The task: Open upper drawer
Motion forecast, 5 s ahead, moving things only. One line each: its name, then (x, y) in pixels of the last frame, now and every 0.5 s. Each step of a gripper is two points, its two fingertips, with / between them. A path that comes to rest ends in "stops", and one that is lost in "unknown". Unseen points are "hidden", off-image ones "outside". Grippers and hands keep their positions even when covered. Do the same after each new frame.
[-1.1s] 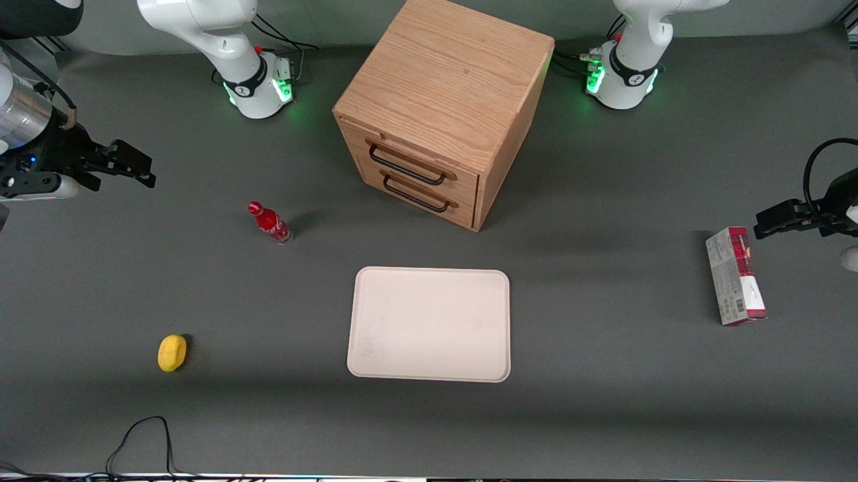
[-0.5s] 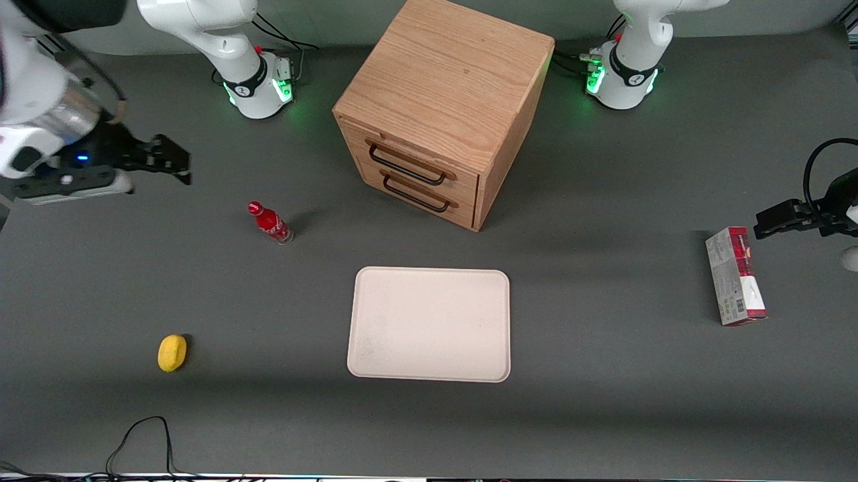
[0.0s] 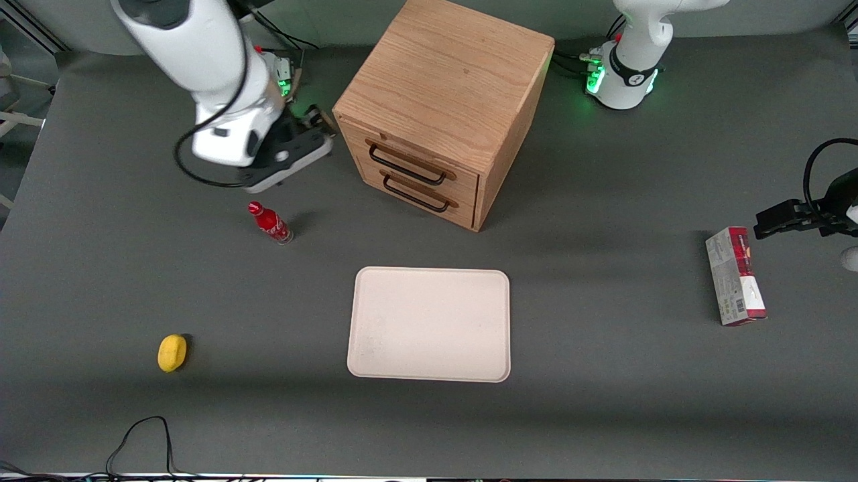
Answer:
upper wooden drawer with black handle: (434, 114) (434, 114) (434, 114) (434, 114) (434, 114) (430, 122) (419, 142) (398, 179) (387, 199) stops
gripper: (280, 180)/(325, 154) (360, 162)/(389, 124) (387, 174)/(410, 134) (388, 188)/(408, 149) (388, 203)/(407, 165) (386, 217)/(403, 179) (368, 246)/(382, 206) (338, 278)/(354, 237) (319, 303)/(339, 262) (286, 324)/(314, 280) (150, 247)/(201, 218)

